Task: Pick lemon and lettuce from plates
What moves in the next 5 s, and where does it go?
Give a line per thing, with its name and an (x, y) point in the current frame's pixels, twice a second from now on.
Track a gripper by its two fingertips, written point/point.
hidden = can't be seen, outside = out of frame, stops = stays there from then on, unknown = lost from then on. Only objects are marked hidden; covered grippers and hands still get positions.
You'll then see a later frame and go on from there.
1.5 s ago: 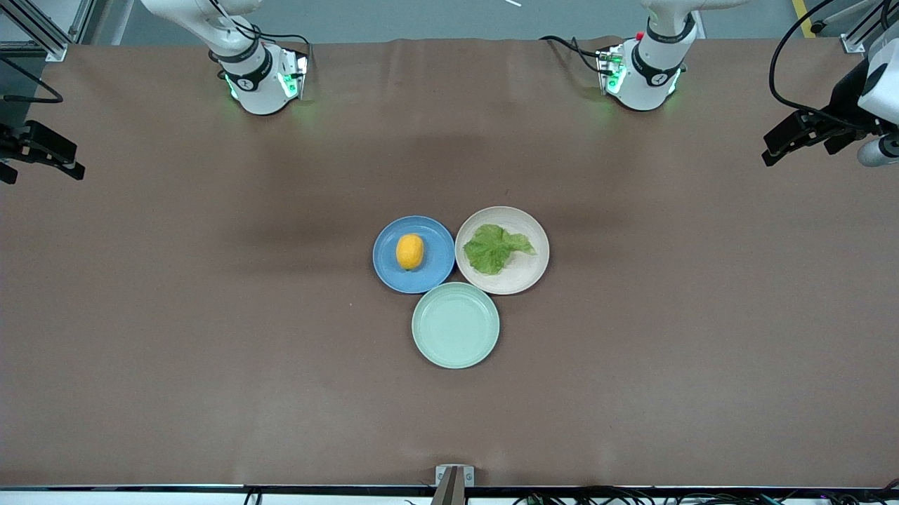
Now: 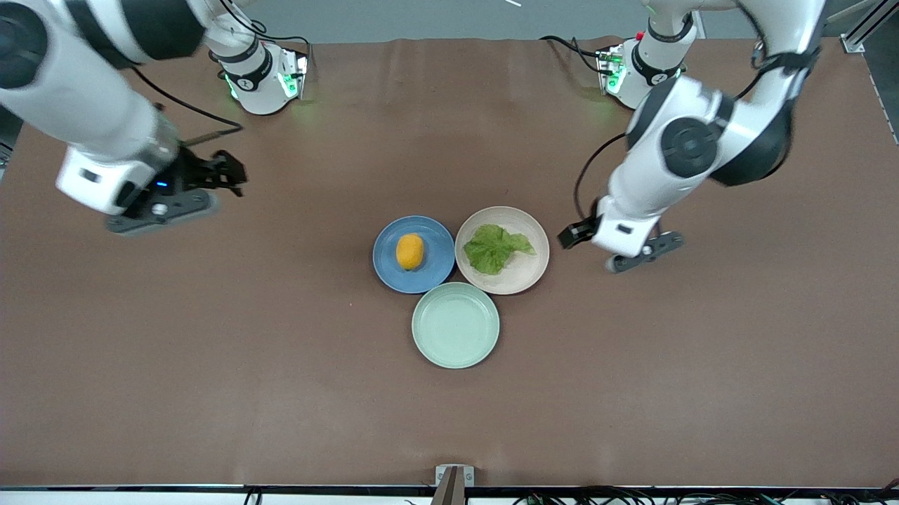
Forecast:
yellow lemon: (410, 251) (410, 251) (410, 251) (410, 251) (409, 252) (406, 255) (338, 256) (226, 255) (190, 273) (194, 283) (195, 283)
green lettuce leaf: (496, 248) (496, 248) (496, 248) (496, 248) (496, 249) (498, 250) (540, 264) (609, 286) (637, 293) stops
robot's left gripper: (569, 244)/(608, 227) (506, 263)/(534, 241) (496, 255)/(520, 236) (493, 260)/(516, 242) (498, 256)/(510, 246) (503, 254)/(504, 252) (525, 248)/(527, 247) (625, 285)/(626, 283) (650, 291)/(651, 288) (656, 305)/(670, 280) (717, 277)/(755, 247)
robot's right gripper: (181, 207)/(236, 192) (307, 231)/(353, 220) (377, 236)/(417, 232) (388, 245)/(425, 243) (394, 247)/(429, 246) (398, 251)/(421, 251) (352, 234)/(379, 235) (213, 239)/(241, 238) (175, 273)/(200, 270) (185, 281)/(209, 279) (176, 281)/(210, 278)

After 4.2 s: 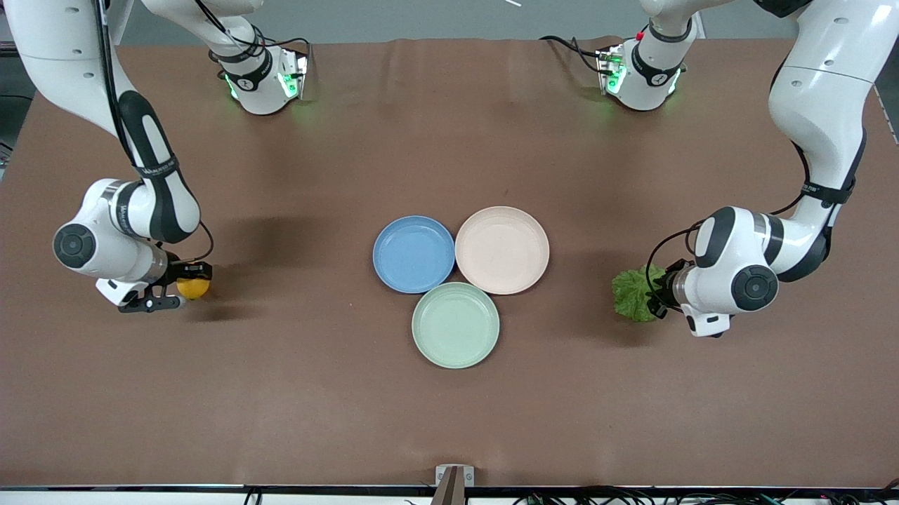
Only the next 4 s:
robot's left gripper: (650, 295)/(656, 284) (682, 301)/(708, 265) (734, 260)/(779, 237) (754, 216)/(812, 203) (786, 186)/(845, 180) (776, 189)/(834, 184) (760, 178)/(820, 176) (751, 175)/(811, 175) (761, 175)/(821, 174)
robot's right gripper: (182, 278)/(206, 276) (185, 282)/(209, 279) (154, 270)/(193, 267) (92, 213)/(138, 209) (51, 178)/(105, 175) (27, 184)/(87, 183) (24, 194)/(83, 194) stops

